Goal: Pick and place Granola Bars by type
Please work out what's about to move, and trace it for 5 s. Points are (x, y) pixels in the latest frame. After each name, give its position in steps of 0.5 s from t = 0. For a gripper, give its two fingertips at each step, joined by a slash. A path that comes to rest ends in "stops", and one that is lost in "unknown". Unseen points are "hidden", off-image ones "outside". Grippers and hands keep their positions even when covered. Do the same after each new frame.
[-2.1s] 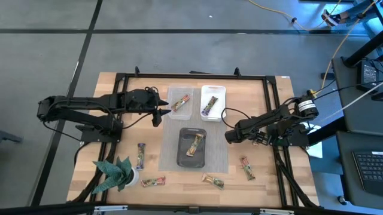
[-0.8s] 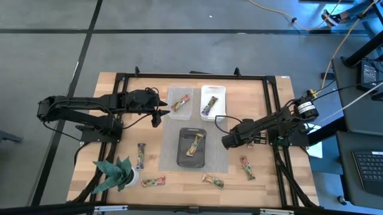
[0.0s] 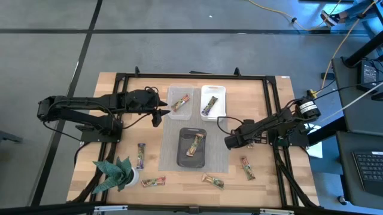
tan granola bar: (247, 137) (247, 137) (245, 138) (238, 141) (237, 141) (234, 141) (223, 139) (203, 141) hidden hidden (188, 150)
robot's right gripper: (247, 136)/(256, 137) (246, 135)/(255, 136) (242, 136)/(249, 137) (234, 141)/(240, 140) (234, 141)/(239, 140) (233, 141)/(238, 139) (222, 141)/(226, 137) (196, 140)/(200, 137) (191, 147)/(194, 144) (192, 152)/(195, 148) (191, 152)/(195, 148)

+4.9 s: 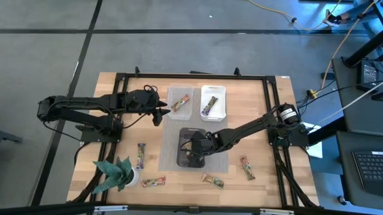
red granola bar: (247, 168) (247, 168) (247, 168) (247, 168) (247, 168) (247, 168) (248, 168) (240, 165) (234, 163) (239, 163) (241, 162)
robot's right gripper: (191, 152)/(195, 148) (193, 151)/(197, 145) (232, 155)/(238, 149) (245, 161)/(254, 155) (241, 168)/(250, 163) (243, 165)/(250, 160) (244, 164)/(249, 161) (235, 160)/(239, 157) (229, 162)/(233, 159) (230, 164)/(235, 161) (240, 163)/(245, 159)

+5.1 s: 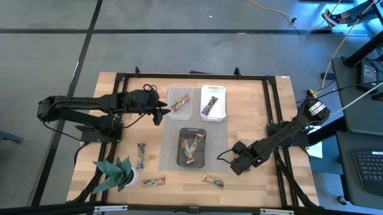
red granola bar: (241, 162) (241, 162) (241, 162) hidden (218, 147) (198, 137) (190, 137) (189, 137) (189, 134) (188, 133) (187, 116)
robot's left gripper: (167, 105)/(170, 110) (167, 105)/(170, 111) (167, 105)/(170, 111) (168, 106)/(171, 111) (188, 118)/(187, 125) (197, 134)/(193, 141) (195, 141)/(189, 148) (194, 141)/(188, 149) (193, 142)/(189, 146) (193, 141)/(191, 144) (195, 128)/(194, 130)
robot's right gripper: (240, 163)/(245, 159) (240, 165)/(245, 161) (240, 164)/(244, 161) (238, 164)/(240, 162) (212, 147)/(214, 144) (195, 140)/(196, 136) (186, 141)/(187, 137) (186, 140)/(186, 136) (185, 137)/(186, 133) (187, 143)/(187, 135) (210, 137)/(211, 127)

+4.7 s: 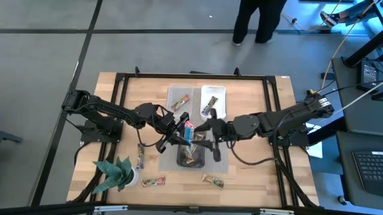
red granola bar: (188, 133) (186, 107) (183, 98) (180, 99) (181, 101) stops
red granola bar: (180, 103) (180, 103) (180, 103) (180, 103) (182, 105) (187, 107) stops
robot's left gripper: (193, 141)/(191, 143) (193, 115)/(193, 117) (177, 99)/(178, 101) (177, 105)/(178, 107) (178, 107)/(180, 108) (178, 106)/(181, 108) (178, 101)/(180, 104) (179, 108)/(180, 112) (179, 115)/(181, 119) stops
robot's right gripper: (192, 142)/(191, 131) (214, 137)/(216, 128) (213, 141)/(217, 132) (214, 143)/(217, 134) (218, 160)/(220, 151) (219, 171)/(221, 162) (220, 178)/(222, 169) (216, 185)/(216, 177) stops

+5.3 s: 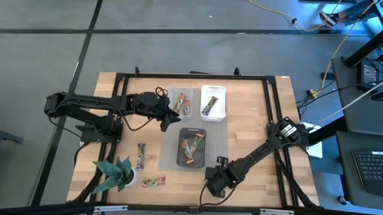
tan granola bar: (214, 180) hidden (208, 164) (196, 151) (192, 147) stops
robot's left gripper: (179, 116)/(181, 120) (178, 120)/(179, 124) (177, 124)/(178, 128) (176, 124)/(177, 128) (176, 123)/(177, 127) (176, 122)/(177, 127) (176, 120)/(177, 126) (176, 117)/(177, 127) (176, 117)/(177, 127) (174, 115)/(177, 124) (153, 110)/(162, 115)
robot's right gripper: (215, 181)/(216, 176) (219, 180)/(220, 175) (211, 166)/(211, 161) (191, 150)/(193, 146) (192, 152)/(193, 148) (192, 151)/(194, 148) (192, 150)/(194, 147) (191, 148)/(193, 144) (191, 146)/(194, 139) (212, 134)/(214, 126) (227, 122)/(229, 114)

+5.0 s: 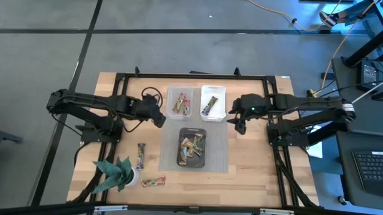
purple granola bar: (141, 156) (141, 156) (141, 156) (141, 156) (141, 156) (141, 156) (141, 156) (141, 156) (155, 141) (170, 126) (184, 111)
robot's left gripper: (153, 110)/(162, 115) (141, 133)/(151, 136) (137, 147)/(149, 148) (136, 151)/(147, 151) (136, 152)/(147, 152) (136, 152)/(147, 152) (139, 152)/(146, 152) (140, 152)/(144, 152) (149, 141)/(153, 141) (169, 115)/(172, 117) (185, 106)/(186, 110)
robot's right gripper: (227, 122)/(229, 114) (230, 120)/(232, 112) (228, 119)/(229, 111) (227, 120)/(228, 111) (227, 119)/(228, 111) (227, 119)/(228, 111) (227, 119)/(228, 111) (227, 119)/(228, 111) (225, 125)/(224, 116) (217, 119)/(215, 110) (199, 122)/(198, 114)

